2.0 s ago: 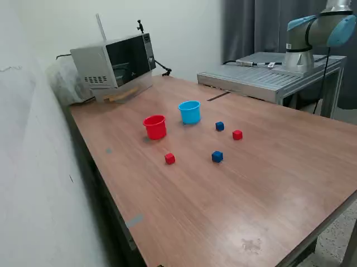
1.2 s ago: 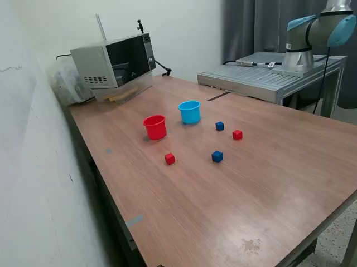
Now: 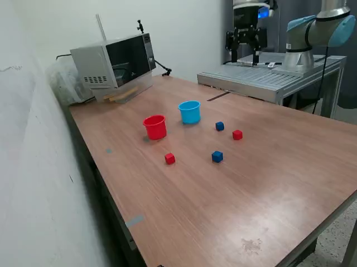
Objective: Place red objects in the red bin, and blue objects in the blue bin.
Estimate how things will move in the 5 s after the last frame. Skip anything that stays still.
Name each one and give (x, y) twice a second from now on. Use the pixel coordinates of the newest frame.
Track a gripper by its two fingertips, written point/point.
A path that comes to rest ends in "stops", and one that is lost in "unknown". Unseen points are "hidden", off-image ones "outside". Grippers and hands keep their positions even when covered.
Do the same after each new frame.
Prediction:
small blue cube: (220, 126) (220, 126) (220, 126) (220, 126) (220, 126) (219, 126) (212, 111) (198, 97) (189, 95) (188, 98) hidden
gripper: (235, 61)/(255, 61) (229, 98)/(245, 102) (224, 111)/(238, 116) (218, 115)/(230, 122) (220, 122)/(225, 125) (222, 125)/(222, 125) (216, 111)/(216, 111) (198, 95)/(198, 95) (190, 93)/(190, 93) (189, 93)/(189, 93) (185, 87)/(191, 92)

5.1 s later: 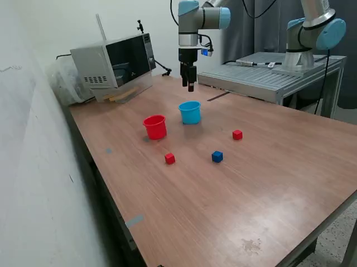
small blue cube: (217, 157) (217, 157) (217, 157) (217, 157) (217, 157) (217, 157) (217, 157) (217, 157) (217, 157) (212, 144) (198, 113)
gripper: (185, 86)/(191, 91) (199, 60)/(213, 62) (230, 40)/(259, 39) (213, 94)/(240, 97) (202, 132)/(223, 138) (209, 140)/(231, 147) (212, 143)/(235, 150) (210, 146)/(233, 154) (220, 155)/(220, 155) (218, 153)/(218, 153) (199, 114)/(199, 114)

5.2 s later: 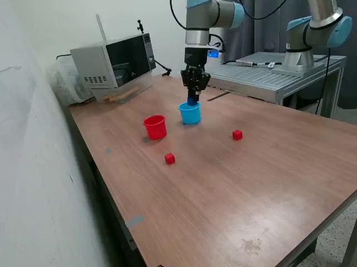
small blue cube: (192, 101) (192, 93) (195, 92) (195, 96) (195, 98) hidden hidden hidden hidden hidden hidden
gripper: (193, 100)/(193, 100) (194, 90)/(194, 90) (196, 90)/(196, 90) (197, 96)/(197, 96) (194, 97)/(194, 97) (189, 96)/(189, 96) (184, 90)/(193, 95) (194, 84)/(207, 89) (224, 83)/(245, 86) (235, 98)/(257, 101) (234, 115)/(254, 120)

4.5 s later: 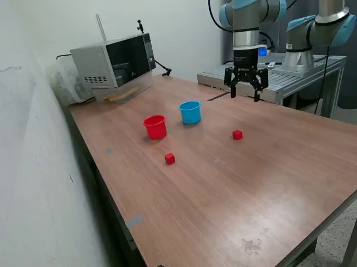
small red cube: (238, 135) (238, 135) (238, 135) (236, 134) (217, 117) (197, 108) (177, 103) (160, 99) (156, 103) hidden hidden
gripper: (235, 98)/(257, 101) (234, 115)/(254, 120) (231, 126)/(249, 133) (236, 137)/(236, 137) (220, 123)/(220, 123) (182, 92)/(182, 92) (163, 91)/(163, 91) (157, 101)/(157, 101) (152, 105)/(152, 105) (152, 106)/(152, 106) (151, 96)/(157, 103)

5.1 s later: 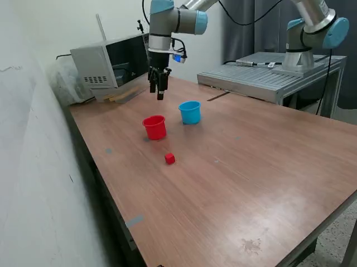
small red cube: (170, 159) (170, 159) (170, 159) (170, 159) (170, 159) (170, 159) (166, 161) (165, 162) stops
gripper: (153, 93)/(160, 100) (167, 87)/(182, 93) (171, 111)/(188, 118) (170, 131)/(187, 140) (169, 136)/(185, 145) (173, 149)/(188, 159) (176, 161)/(176, 161) (164, 150)/(179, 161) (162, 148)/(176, 158) (160, 149)/(174, 159) (168, 160)/(168, 160)

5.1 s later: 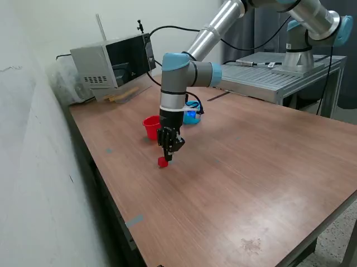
small red cube: (163, 162) (161, 164) (161, 165) (161, 165) (161, 165) (161, 165) (161, 165) (161, 165) (161, 165) (157, 162) (155, 160)
gripper: (168, 160)/(168, 160) (168, 159)/(168, 159) (164, 141)/(164, 141) (156, 125)/(170, 134) (158, 130)/(171, 140) (161, 145)/(177, 156) (161, 154)/(178, 165) (156, 156)/(174, 167) (154, 160)/(172, 171) (156, 166)/(156, 166) (155, 164)/(155, 164)

